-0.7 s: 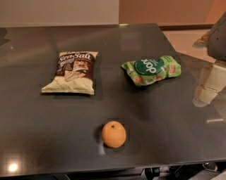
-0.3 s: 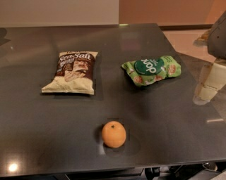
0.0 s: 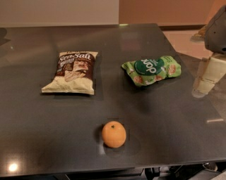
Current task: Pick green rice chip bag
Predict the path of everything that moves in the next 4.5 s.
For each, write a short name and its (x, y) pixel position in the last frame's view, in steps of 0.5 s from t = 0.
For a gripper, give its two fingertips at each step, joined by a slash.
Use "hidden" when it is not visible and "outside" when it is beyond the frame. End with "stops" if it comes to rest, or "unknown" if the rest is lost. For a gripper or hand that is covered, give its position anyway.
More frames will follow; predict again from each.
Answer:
green rice chip bag: (151, 70) (151, 70) (151, 70) (151, 70) (151, 70) (151, 70) (152, 69) (154, 66) (155, 63) (153, 56)
robot gripper: (191, 39)/(197, 95) (185, 35)/(193, 82) (175, 34)/(185, 75) (167, 40)/(179, 77) (162, 46)/(174, 78) (158, 52)/(170, 79) (158, 54)/(168, 76) (158, 54)/(167, 71) (159, 54)/(166, 66) (158, 44)/(166, 59)

